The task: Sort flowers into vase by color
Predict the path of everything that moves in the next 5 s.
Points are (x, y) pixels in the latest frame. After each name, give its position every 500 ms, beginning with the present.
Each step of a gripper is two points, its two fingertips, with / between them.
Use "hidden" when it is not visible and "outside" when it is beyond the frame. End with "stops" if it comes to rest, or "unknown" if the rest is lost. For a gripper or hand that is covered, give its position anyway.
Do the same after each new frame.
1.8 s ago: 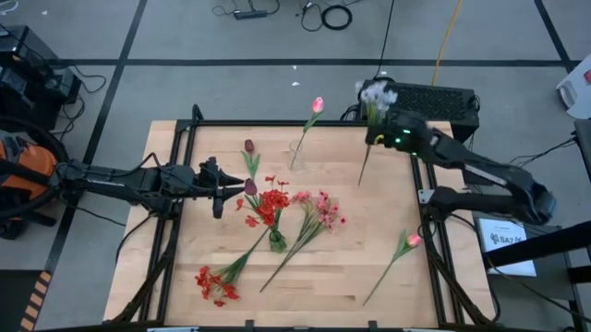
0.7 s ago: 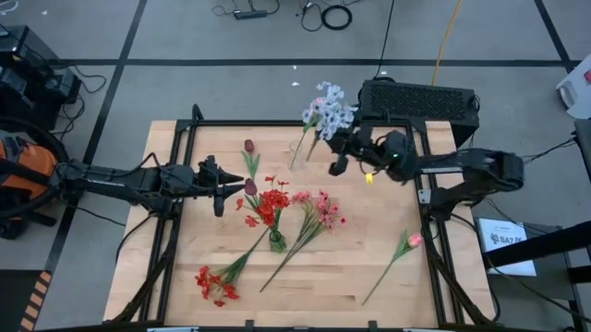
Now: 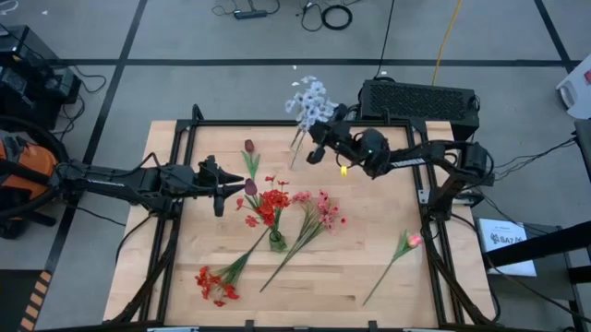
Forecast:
pale blue flower bunch: (310, 109) (295, 114) (294, 119) (293, 124) (299, 126) (291, 123) stops
robot's left gripper: (244, 178)/(246, 185) (244, 178)/(246, 185) (244, 178)/(246, 185) (244, 178)/(246, 185) (244, 177)/(246, 184) (242, 171)/(245, 178) (237, 160)/(241, 165) (234, 163)/(239, 164) (240, 167)/(246, 168) (247, 168)/(253, 169) (247, 172)/(251, 173)
robot's right gripper: (302, 117)/(302, 117) (296, 126)/(296, 125) (291, 135)/(291, 135) (290, 140)/(292, 137) (297, 140)/(300, 135) (307, 143)/(312, 136) (334, 154)/(339, 150) (366, 177)/(372, 175) (360, 175)/(366, 173) stops

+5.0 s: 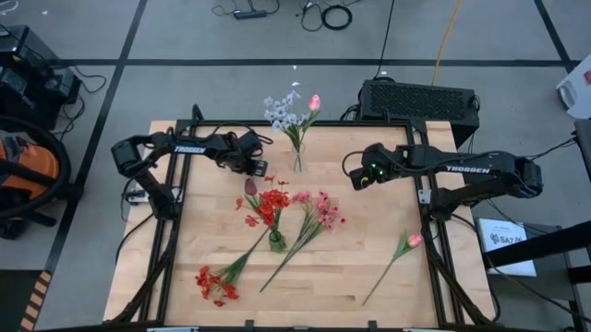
dark purple tulip: (251, 166) (244, 168) (228, 157) (219, 183) (210, 209) (225, 217) (246, 221) (266, 224) (273, 224) stops
robot's left gripper: (247, 172)/(251, 173) (241, 168)/(242, 168) (229, 159)/(229, 159) (233, 180)/(233, 180) (214, 213)/(214, 213) (235, 236)/(235, 236) (254, 239)/(254, 239) (274, 225)/(274, 225) (283, 224)/(283, 224) (281, 222)/(281, 222) (276, 221)/(276, 221)
robot's right gripper: (359, 177)/(365, 175) (368, 197)/(374, 194) (357, 226)/(361, 223) (356, 230)/(359, 227) (355, 230)/(359, 227) (355, 230)/(359, 226) stops

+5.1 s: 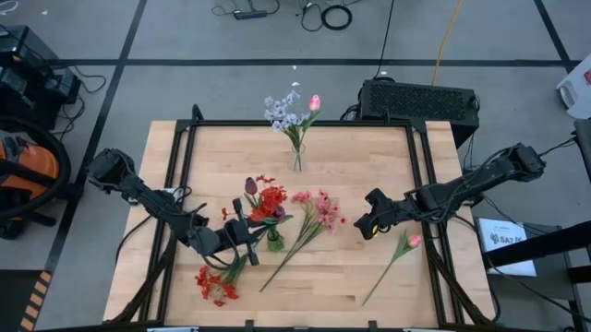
dark purple tulip: (276, 220) (279, 221) (282, 211) (283, 207) stops
robot's left gripper: (277, 222)/(277, 222) (277, 222)/(279, 227) (267, 227)/(269, 234) (251, 232)/(252, 237) (240, 236)/(241, 240) (229, 233)/(230, 237) (225, 230)/(225, 235) stops
robot's right gripper: (354, 225)/(358, 222) (354, 225)/(358, 222) (354, 225)/(358, 222) (354, 225)/(358, 222) (353, 225)/(358, 224) (338, 230)/(340, 229) (330, 230)/(333, 231) (308, 231)/(317, 235) (303, 228)/(316, 233) (300, 234)/(313, 238) (311, 240)/(324, 242)

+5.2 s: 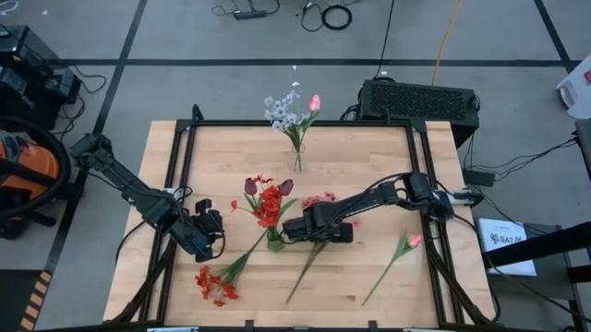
pink flower bunch: (323, 231) (329, 229) (331, 223) (342, 184) (349, 144) (334, 118) (305, 100) (291, 111) (291, 117) (296, 118) (309, 118)
clear glass vase: (297, 159) (297, 159) (297, 159) (297, 159) (297, 159) (297, 159) (297, 159) (298, 159) (302, 158) (305, 159) (309, 160)
robot's left gripper: (224, 232)/(224, 236) (224, 232)/(224, 237) (224, 232)/(224, 237) (226, 229)/(226, 234) (228, 226)/(229, 231) (230, 221)/(231, 226) stops
robot's right gripper: (320, 239)/(334, 239) (327, 235)/(338, 235) (333, 232)/(334, 232) (353, 188)/(353, 188) (349, 158)/(349, 158) (328, 128)/(328, 128) (303, 105)/(303, 105) (291, 117)/(291, 117) (291, 127)/(291, 127) (298, 123)/(298, 123) (308, 125)/(308, 125)

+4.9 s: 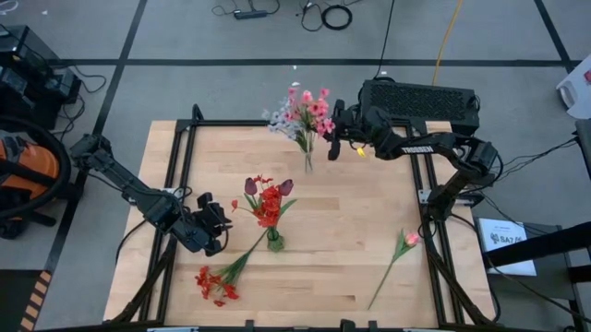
robot's right gripper: (308, 124)/(308, 124) (307, 126)/(308, 125) (308, 128)/(310, 123) (324, 134)/(327, 126) (352, 160)/(356, 157) (354, 194)/(355, 194) (355, 233)/(355, 233) (375, 247)/(375, 247) (382, 253)/(382, 253) (381, 256)/(382, 257) (392, 256)/(402, 257)

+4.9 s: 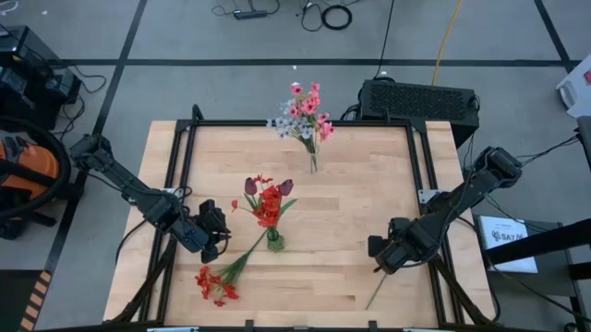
pink tulip: (397, 257) (397, 257) (389, 259) (371, 252) (335, 227) (339, 172) (351, 122) (343, 113) (331, 113) (322, 114) (315, 119)
robot's left gripper: (231, 232)/(231, 237) (231, 232)/(231, 237) (231, 232)/(231, 237) (232, 230)/(232, 235) (232, 231)/(232, 235) (231, 230)/(232, 234) (233, 224)/(234, 228) (235, 218)/(236, 223) stops
robot's right gripper: (389, 255)/(398, 256) (394, 256)/(403, 257) (383, 254)/(385, 254) (368, 247)/(368, 247) (329, 225)/(329, 225) (330, 178)/(330, 178) (351, 127)/(351, 127) (345, 103)/(345, 103) (327, 110)/(327, 110) (318, 124)/(318, 124) (313, 134)/(313, 134)

